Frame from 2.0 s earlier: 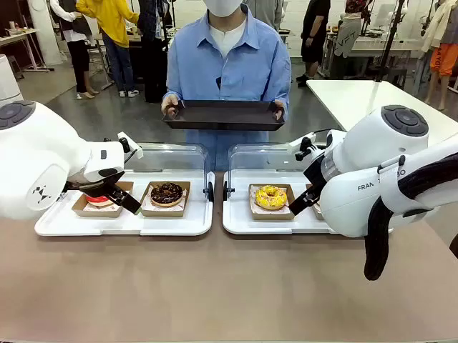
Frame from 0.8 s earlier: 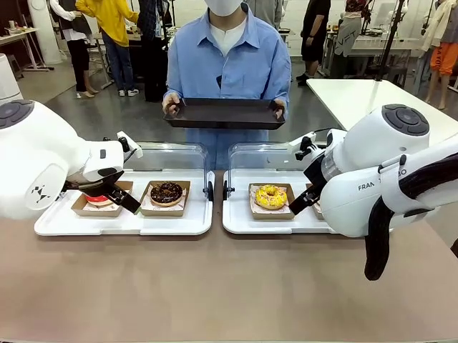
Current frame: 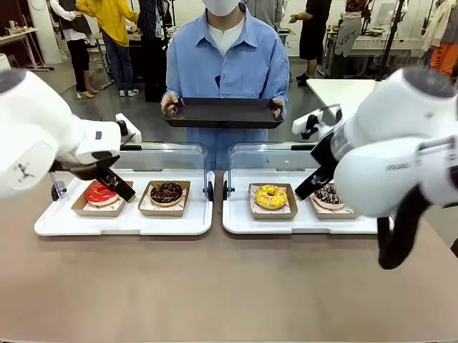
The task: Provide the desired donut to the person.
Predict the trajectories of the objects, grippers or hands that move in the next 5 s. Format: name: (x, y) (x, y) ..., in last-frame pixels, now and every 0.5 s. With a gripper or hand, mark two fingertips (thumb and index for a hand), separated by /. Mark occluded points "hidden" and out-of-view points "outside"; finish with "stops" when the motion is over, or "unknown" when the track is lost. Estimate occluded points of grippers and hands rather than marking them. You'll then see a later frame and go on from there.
black serving tray: (223, 113) (222, 112) (220, 112) (220, 111) (224, 111) (225, 112) (226, 112) (227, 112) (226, 109) (229, 104) (230, 103)
hand on the left: (176, 101)/(172, 109) (175, 101)/(172, 109) (173, 99)/(170, 108) (173, 98)/(169, 106) (177, 99)/(173, 107) (178, 98)/(175, 107) (179, 98)/(177, 108) (180, 98)/(178, 108) (176, 94)/(175, 106) (135, 78)/(132, 101) (94, 95)/(98, 108)
hand on the right: (274, 100)/(276, 113) (273, 99)/(275, 112) (271, 99)/(273, 111) (270, 99)/(272, 110) (272, 100)/(275, 111) (273, 100)/(276, 112) (274, 100)/(277, 113) (275, 100)/(278, 114) (275, 98)/(278, 111) (277, 94)/(281, 107) (278, 92)/(282, 105)
robot's left gripper: (132, 200)/(109, 181) (117, 158)/(91, 135) (111, 131)/(81, 109) (113, 134)/(83, 113) (115, 134)/(88, 115) (75, 102)/(80, 101) (18, 90)/(30, 88) (11, 101)/(20, 97) (4, 118)/(14, 114) stops
robot's right gripper: (324, 180)/(299, 197) (372, 127)/(340, 147) (381, 133)/(348, 151) (386, 122)/(352, 140) (383, 120)/(358, 139) (369, 121)/(373, 133) (403, 119)/(416, 127) (417, 123)/(430, 133) (421, 125)/(435, 135) stops

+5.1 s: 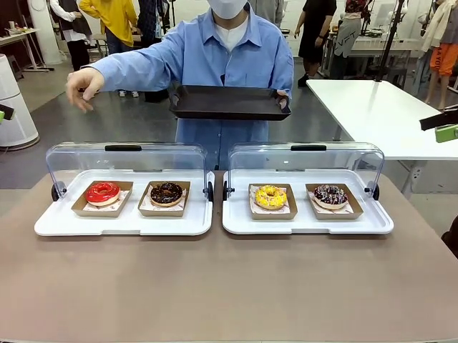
black serving tray: (230, 103) (230, 100) (226, 97) (220, 98) (219, 101) (221, 104) (224, 107) stops
hand on the left: (86, 98)/(92, 109) (101, 115)/(89, 137) (91, 113)/(79, 136) (82, 113)/(73, 138) (83, 115)/(75, 139) (87, 114)/(80, 137) (93, 113)/(87, 136) (95, 114)/(89, 137) stops
robot's left gripper: (1, 119)/(13, 115) (1, 119)/(13, 115) (1, 119)/(13, 115) (4, 125)/(15, 119) (28, 168)/(46, 147) (55, 209)/(74, 183) (72, 221)/(89, 196) (72, 218)/(88, 194) (72, 224)/(88, 200) (78, 227)/(93, 205) (82, 222)/(95, 201)

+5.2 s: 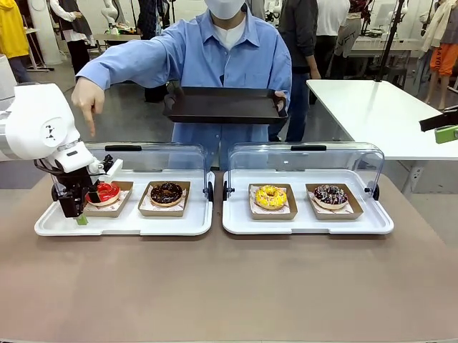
red donut in cardboard box: (102, 198) (102, 198) (101, 199) (100, 201) (91, 204) (64, 191) (46, 158) (53, 120) (55, 117) (56, 116) (59, 109)
black serving tray: (225, 106) (225, 106) (224, 106) (225, 106) (225, 107) (223, 108) (221, 108) (219, 110) (212, 123) (208, 130) (208, 130)
hand on the left: (99, 112)/(93, 136) (97, 111)/(92, 135) (99, 113)/(93, 136) (104, 110)/(96, 129) (142, 100)/(137, 115) (170, 96)/(166, 108) (174, 97)/(167, 106) (170, 99)/(162, 107) (159, 110)/(149, 121) (153, 115)/(142, 127) (152, 115)/(141, 127)
hand on the right: (276, 93)/(279, 106) (276, 93)/(279, 106) (275, 93)/(279, 107) (276, 94)/(280, 107) (277, 94)/(280, 108) (274, 95)/(278, 109) (273, 95)/(277, 108) (273, 97)/(277, 110) (272, 106)/(279, 122) (271, 110)/(278, 127) (270, 110)/(278, 127)
robot's left gripper: (83, 224)/(97, 203) (90, 221)/(94, 215) (92, 218)/(93, 217) (93, 218)/(93, 218) (89, 216)/(89, 216) (43, 206)/(44, 206) (19, 164)/(20, 163) (38, 122)/(38, 121) stops

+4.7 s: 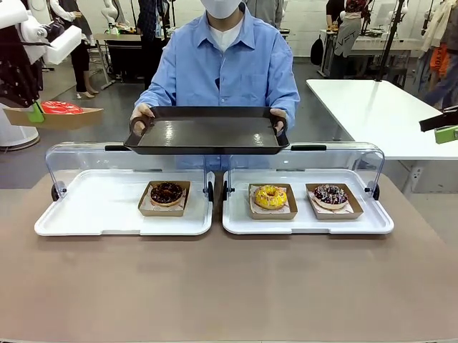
red donut in cardboard box: (56, 116) (61, 104) (117, 81) (158, 98) (159, 105) (162, 116) (162, 119) (161, 123) (159, 124) stops
hand on the left: (152, 116)/(141, 128) (152, 114)/(140, 127) (151, 111)/(139, 123) (151, 112)/(140, 125) (150, 112)/(140, 125) (150, 112)/(141, 126) (148, 111)/(140, 125) (146, 111)/(137, 124) (143, 111)/(135, 124) (141, 111)/(133, 124) (139, 111)/(132, 123)
robot's left gripper: (40, 120)/(40, 119) (43, 109)/(44, 108) (104, 80)/(104, 80) (154, 99)/(154, 98) (156, 107)/(156, 107) (161, 119)/(161, 119) (158, 125)/(160, 118) (157, 128)/(162, 115) (155, 129)/(163, 111) (129, 122)/(144, 104) (35, 139)/(61, 115)

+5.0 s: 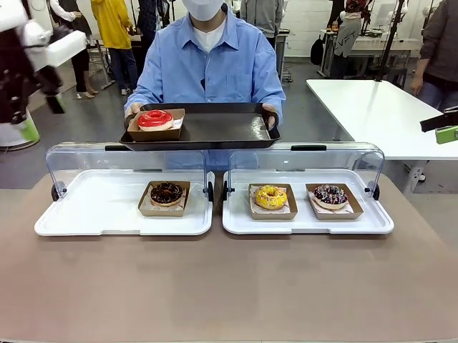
red donut in cardboard box: (156, 124) (168, 106) (185, 108) (188, 116) (189, 114) (190, 114) stops
black serving tray: (200, 127) (210, 109) (222, 111) (224, 118) (225, 117) stops
hand on the left: (139, 111)/(132, 123) (154, 95)/(148, 106) (172, 99)/(167, 106) (176, 106)/(170, 115) (176, 105)/(171, 113) (177, 104)/(171, 112) (178, 105)/(171, 112) (179, 105)/(172, 113) (176, 103)/(170, 112) (164, 90)/(163, 103) (156, 94)/(154, 107)
hand on the right: (263, 106)/(270, 124) (268, 95)/(275, 109) (273, 96)/(278, 111) (271, 104)/(277, 117) (272, 103)/(278, 116) (274, 103)/(279, 115) stops
robot's left gripper: (35, 139)/(61, 115) (23, 166)/(48, 141) (23, 166)/(47, 142) (23, 166)/(47, 142) (24, 166)/(48, 142) (17, 155)/(36, 134) (2, 158)/(17, 140) outside/(16, 139) stops

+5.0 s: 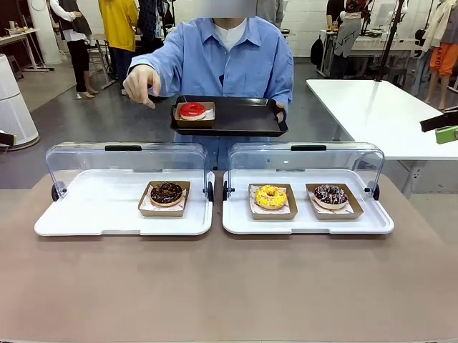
red donut in cardboard box: (194, 114) (194, 113) (190, 112) (185, 113) (183, 117) (186, 115) (190, 113) stops
black serving tray: (228, 116) (230, 114) (226, 113) (220, 114) (218, 117) (221, 115) (225, 114) stops
hand on the left: (156, 94)/(154, 107) (162, 117)/(156, 138) (165, 121)/(162, 145) (161, 118)/(160, 142) (160, 119)/(159, 142) (162, 117)/(161, 140) stops
hand on the right: (277, 104)/(280, 118) (277, 101)/(280, 113) (273, 99)/(277, 111) (268, 99)/(272, 112) (266, 100)/(271, 114) (271, 100)/(274, 114) (275, 100)/(278, 114) (277, 101)/(280, 114) stops
robot's left gripper: outside/(14, 142) outside/(14, 142) outside/(14, 142) outside/(14, 141) outside/(15, 126) (26, 158)/(60, 135) (98, 209)/(123, 187) (130, 226)/(149, 203) (131, 223)/(150, 200) (131, 224)/(150, 201) (129, 224)/(145, 201)

